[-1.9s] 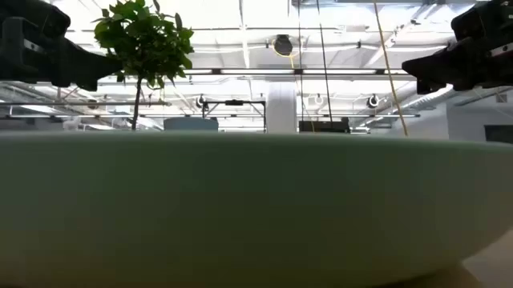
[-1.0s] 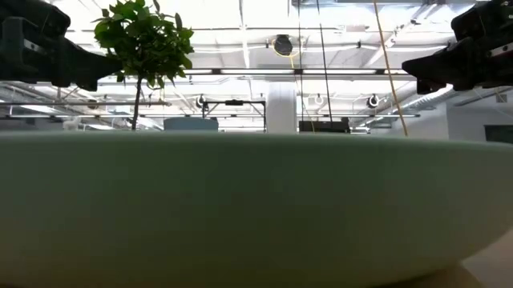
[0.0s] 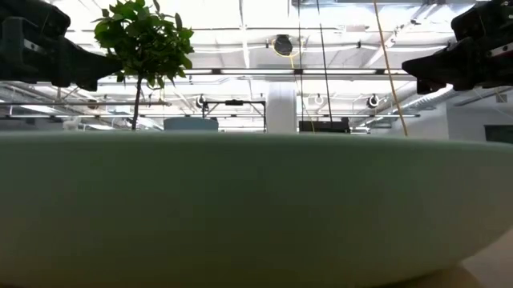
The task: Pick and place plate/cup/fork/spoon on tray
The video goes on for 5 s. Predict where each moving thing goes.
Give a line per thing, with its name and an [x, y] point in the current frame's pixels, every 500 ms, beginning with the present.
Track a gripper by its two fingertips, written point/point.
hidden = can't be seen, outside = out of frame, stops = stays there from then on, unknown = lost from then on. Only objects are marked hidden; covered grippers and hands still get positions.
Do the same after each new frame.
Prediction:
robot's left gripper: [123, 67]/[123, 67] [123, 67]/[123, 67] [123, 67]/[123, 67] [123, 67]/[123, 67] [123, 65]/[123, 65] [123, 63]/[123, 63] [122, 31]/[122, 31] [158, 2]/[158, 1] [193, 79]/[186, 76] [192, 118]/[183, 119] [186, 124]/[176, 128]
robot's right gripper: [407, 76]/[407, 76] [407, 76]/[407, 76] [407, 75]/[407, 75] outside outside outside [326, 35]/[326, 35] [320, 78]/[320, 78] [327, 93]/[327, 93] [326, 91]/[326, 91] [324, 88]/[324, 88]

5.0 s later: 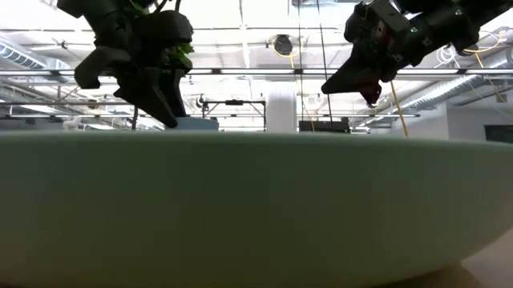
light blue cup: [191, 151] [191, 151] [215, 132] [240, 112] [256, 93] [264, 83] [262, 85] [266, 78] [269, 74] [279, 76] [307, 78]
robot's left gripper: [186, 124]/[176, 128] [180, 126]/[179, 127] [200, 110]/[199, 111] [218, 94]/[218, 94] [231, 80]/[230, 81] [238, 67]/[237, 67] [237, 67]/[237, 67] [239, 59]/[239, 59] [241, 53]/[241, 54] [246, 45]/[242, 48] [233, 57]/[230, 59]
robot's right gripper: [324, 88]/[324, 88] [316, 70]/[316, 70] [301, 74]/[301, 74] [290, 70]/[290, 73] [290, 70]/[288, 80] [278, 81]/[278, 92] [271, 80]/[270, 89] [271, 77]/[269, 87] [266, 68]/[265, 79] [273, 68]/[274, 77] [304, 77]/[307, 80]

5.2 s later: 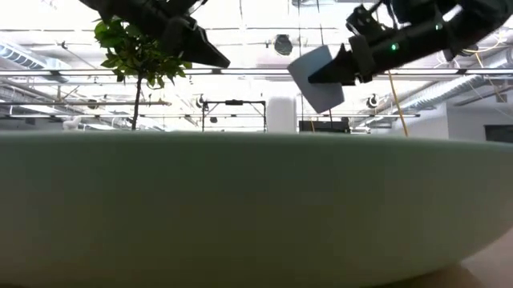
robot's left gripper: [231, 64]/[230, 66] [231, 65]/[230, 65] [232, 64]/[230, 62] [235, 57]/[233, 54] [236, 54]/[233, 51] [236, 54]/[233, 51] stops
robot's right gripper: [311, 79]/[318, 82] [337, 110]/[354, 109] [373, 134]/[396, 132] [390, 140]/[415, 139] [390, 143]/[416, 143] [395, 151]/[422, 149] [394, 152]/[421, 150] [392, 158]/[420, 156] [393, 159]/[421, 158] [394, 163]/[422, 163] [394, 158]/[422, 158]

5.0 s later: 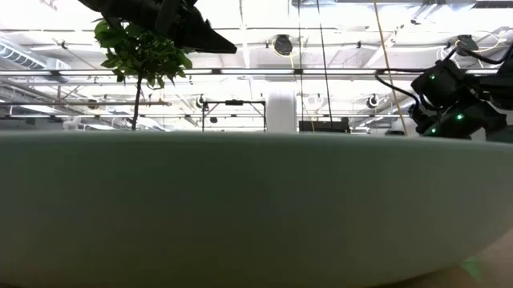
robot's left gripper: [238, 50]/[234, 49] [238, 50]/[234, 48] [240, 38]/[236, 36] [240, 39]/[235, 37] [240, 39]/[235, 38] [240, 38]/[235, 38] [241, 35]/[237, 34] [241, 35]/[237, 34] [241, 35]/[237, 34] [241, 37]/[236, 36] [238, 43]/[233, 42]
robot's right gripper: [394, 158]/[422, 158] [399, 153]/[427, 152] [402, 163]/[431, 160] [397, 159]/[428, 159] [399, 164]/[430, 166] [400, 158]/[429, 160] [402, 159]/[413, 160] [406, 155]/[407, 155] [409, 166]/[409, 166] [407, 166]/[407, 166] [406, 161]/[406, 161]

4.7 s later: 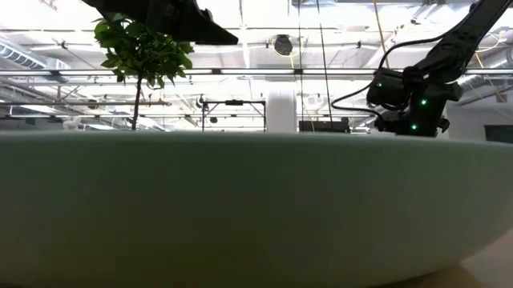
pale green plate: [240, 208] [240, 208] [240, 208] [240, 208] [240, 208] [240, 208] [240, 208] [240, 208] [239, 208] [235, 208] [216, 170]
robot's left gripper: [239, 42]/[234, 41] [238, 43]/[233, 42] [239, 42]/[234, 41] [239, 41]/[234, 40] [240, 40]/[235, 37] [231, 46]/[223, 47] [202, 18]/[182, 12] [85, 3]/outside [24, 126]/outside [32, 192]/outside [1, 203]/outside
robot's right gripper: [406, 162]/[406, 162] [418, 163]/[418, 163] [421, 158]/[421, 158] [418, 155]/[418, 155] [413, 153]/[413, 153] [401, 152]/[401, 152] [376, 129]/[376, 129] [354, 99]/[354, 99] [351, 97]/[351, 97] [343, 84]/[343, 84] [340, 75]/[340, 75]

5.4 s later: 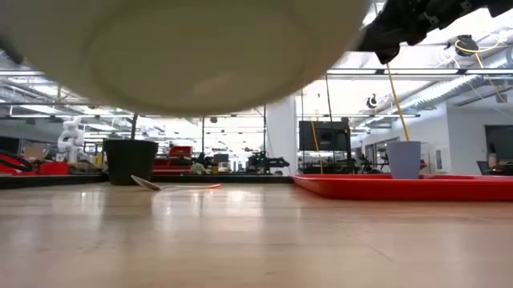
pale green plate: [184, 28] [233, 17] [284, 57] [344, 101] [373, 127] [374, 144] [373, 149] [374, 153] [374, 156] [372, 165] [370, 173]
robot's left gripper: [23, 66]/[21, 67] [155, 44]/[153, 45] [236, 81]/[236, 81] [302, 115]/[302, 116] [346, 139]/[345, 141] [351, 160]/[351, 160] [349, 161]/[348, 162] [350, 159]/[349, 161] [355, 155]/[355, 157] [356, 169]/[355, 170] [363, 160]/[362, 167]
robot's right gripper: [347, 46]/[347, 46] [374, 31]/[374, 31] [376, 20]/[376, 20] [374, 24]/[374, 24] stops

